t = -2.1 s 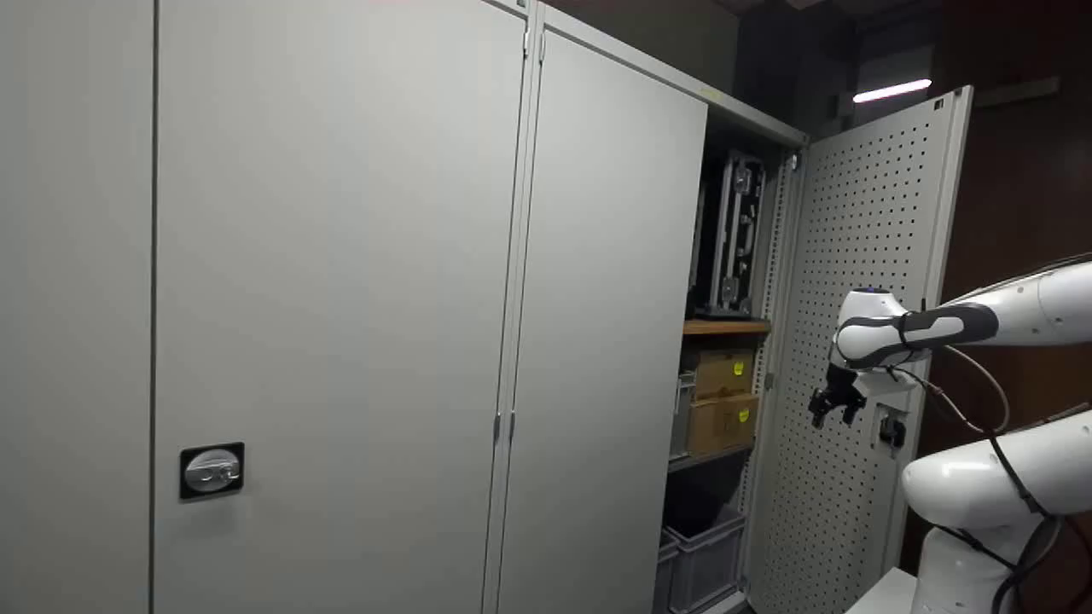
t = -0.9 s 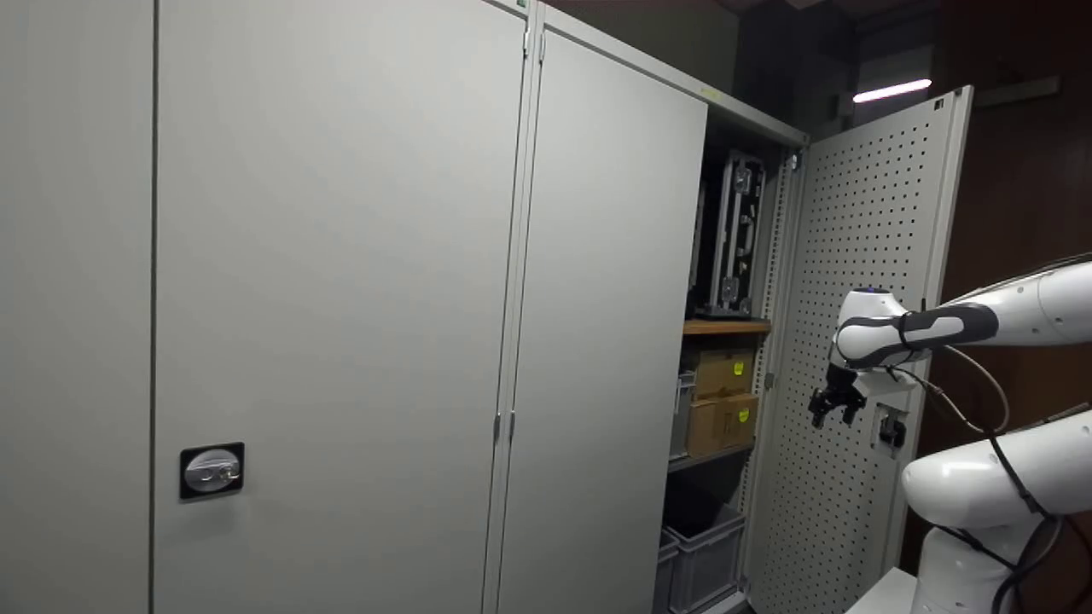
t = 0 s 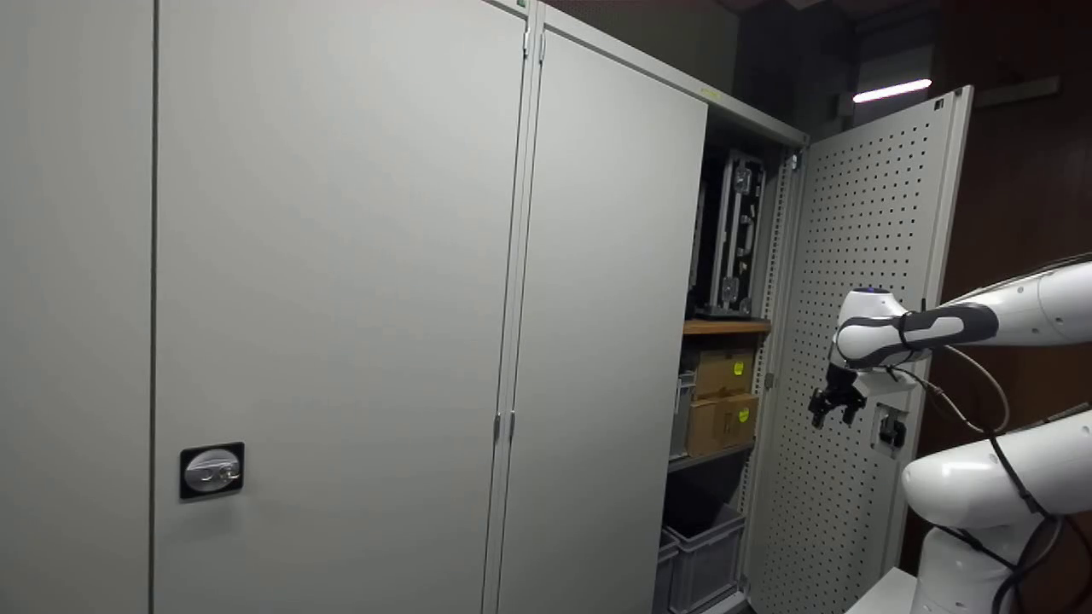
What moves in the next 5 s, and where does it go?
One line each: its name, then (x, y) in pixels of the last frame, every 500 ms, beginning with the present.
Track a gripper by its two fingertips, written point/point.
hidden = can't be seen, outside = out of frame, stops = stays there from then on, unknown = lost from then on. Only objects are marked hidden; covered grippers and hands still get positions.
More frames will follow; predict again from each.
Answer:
gripper: (844, 421)/(817, 426) (846, 421)/(817, 426) (856, 420)/(824, 422) (869, 414)/(835, 416) (883, 412)/(847, 414) (892, 403)/(855, 405) (903, 400)/(866, 400) (913, 397)/(874, 397) (918, 396)/(880, 395) (926, 396)/(888, 398) (935, 403)/(898, 406)

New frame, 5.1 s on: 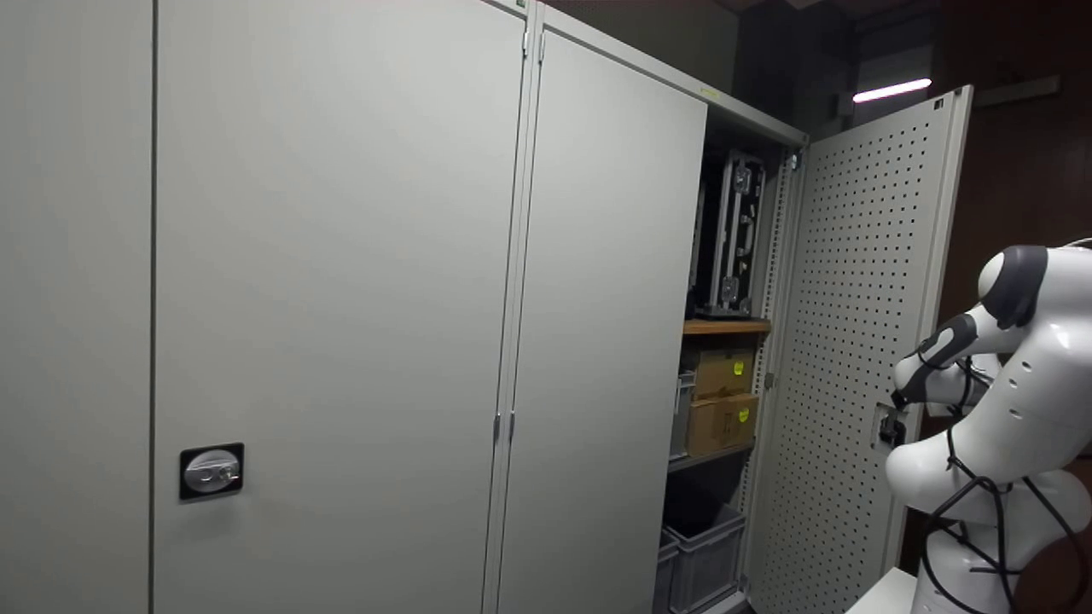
gripper: (936, 404)/(899, 407) (938, 412)/(901, 413) (933, 414)/(897, 415) (937, 412)/(901, 413) (934, 408)/(899, 410) (926, 406)/(893, 408) (919, 408)/(887, 411) (918, 410)/(886, 413) (915, 410)/(884, 413) (909, 410)/(878, 414) (903, 410)/(874, 414)

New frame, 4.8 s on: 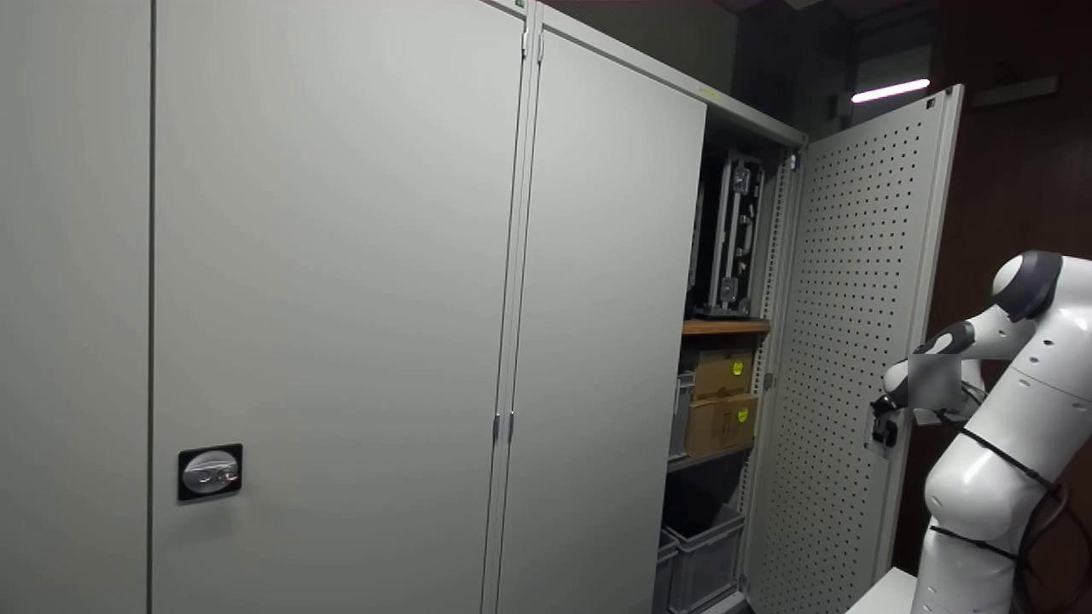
grey metal cabinet door: (841, 373) (836, 373) (829, 373) (822, 373) (817, 373) (813, 373) (810, 373) (807, 373) stops
gripper: (906, 410)/(876, 414) (896, 410)/(867, 414) (881, 408)/(852, 413) (864, 406)/(835, 409) (854, 402)/(825, 404) (849, 397)/(819, 399) (843, 395)/(812, 395) (835, 393)/(803, 393) (829, 392)/(797, 391) (826, 392)/(793, 390) (821, 391)/(788, 389)

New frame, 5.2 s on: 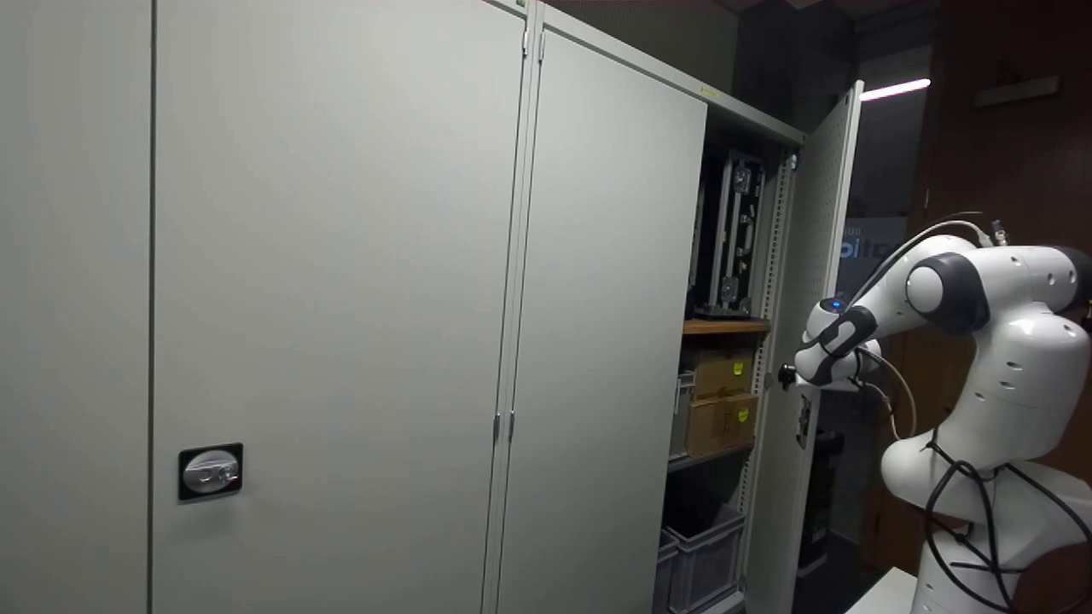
grey metal cabinet door: (798, 373) (795, 373) (792, 373) (790, 373) (788, 373) (785, 373) (782, 373) (780, 373) stops
gripper: (818, 390)/(785, 388) (811, 389)/(778, 386) (806, 388)/(773, 384) (800, 386)/(768, 383) (797, 386)/(764, 383) (792, 385)/(759, 382) (786, 384)/(753, 380) (781, 383)/(749, 379) (774, 380)/(743, 376) (770, 376)/(738, 372) (765, 374)/(734, 370)

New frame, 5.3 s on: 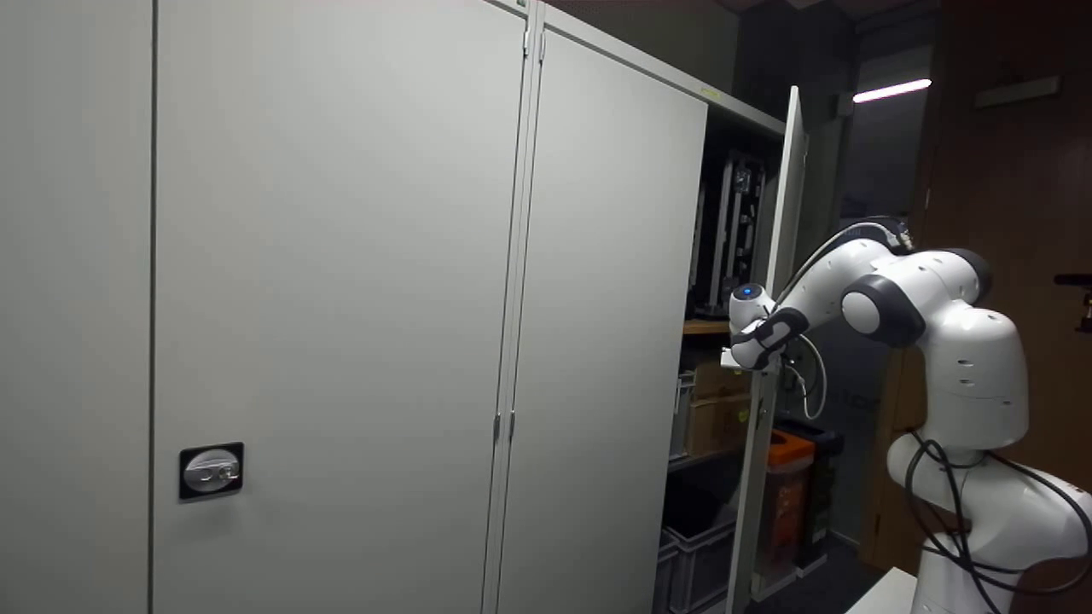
grey metal cabinet door: (771, 373) (767, 373) (763, 373) (759, 372) (756, 372) (753, 372) (751, 372) (748, 372) stops
gripper: (761, 372)/(730, 369) (753, 369)/(723, 367) (745, 366)/(715, 363) (738, 360)/(709, 358) (731, 353)/(702, 352) (726, 350)/(697, 348) (720, 348)/(692, 346) (715, 347)/(688, 345) (711, 343)/(684, 341) stops

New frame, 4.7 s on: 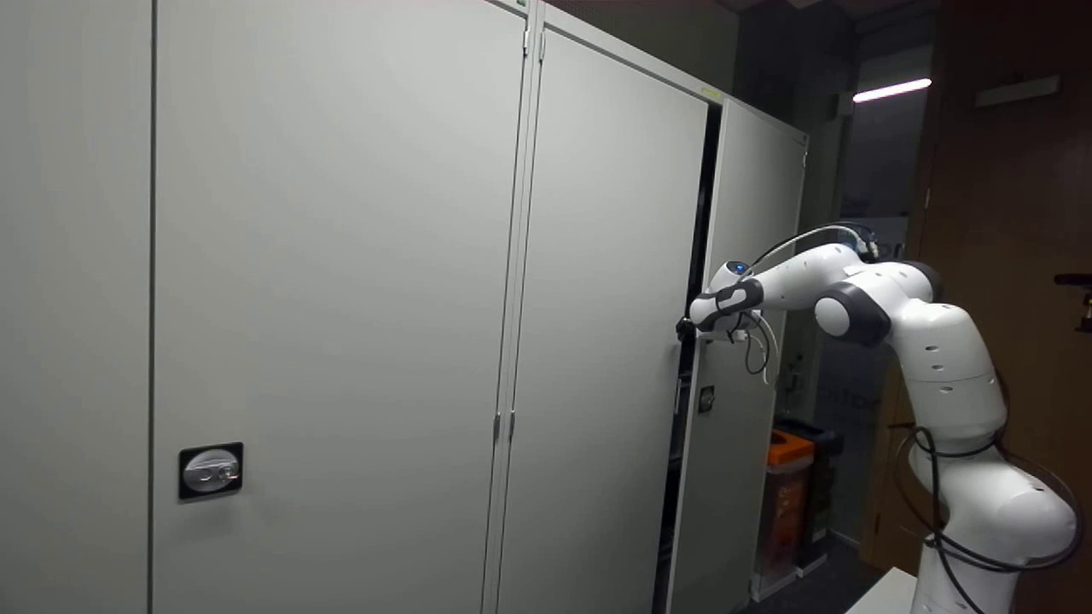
gripper: (705, 341)/(680, 338) (704, 338)/(679, 336) (701, 338)/(677, 336) (701, 338)/(678, 335) (705, 340)/(681, 338) (715, 358)/(691, 358) (734, 380)/(708, 382) (758, 392)/(731, 392) (788, 396)/(761, 394) (805, 401)/(778, 402) (802, 401)/(777, 405)

